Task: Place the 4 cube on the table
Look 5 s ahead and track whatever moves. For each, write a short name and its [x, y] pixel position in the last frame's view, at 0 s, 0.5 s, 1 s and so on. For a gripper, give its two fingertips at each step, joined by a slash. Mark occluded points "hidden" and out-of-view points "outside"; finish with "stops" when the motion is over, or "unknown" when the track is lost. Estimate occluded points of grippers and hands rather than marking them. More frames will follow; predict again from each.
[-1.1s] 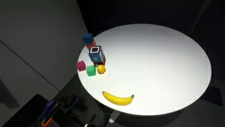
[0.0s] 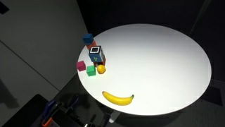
gripper: [4, 12]/[1, 10] [36, 21]/[27, 18] [61, 27]/[47, 25] [77, 27]/[61, 26] [86, 27]/[71, 26] [90, 31]/[76, 30] [92, 36]/[79, 35] [93, 38]/[80, 37] [92, 39]/[79, 38] [94, 40]/[82, 39] [97, 44]/[85, 43]

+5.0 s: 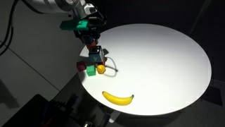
blue cube with number 4: [96, 54] [96, 54] [96, 54] [96, 54] [96, 55] [98, 54] [103, 54] [108, 57] [113, 63] [118, 69] [119, 72]
gripper: [97, 44]/[85, 43] [99, 47]/[87, 47] [100, 49]/[88, 49] [101, 52]/[89, 52] [99, 56]/[91, 56] [99, 54]/[95, 54] [102, 53]/[100, 53] [108, 59]/[106, 58] [114, 65]/[111, 64] [117, 70]/[115, 68] [120, 73]/[117, 71]

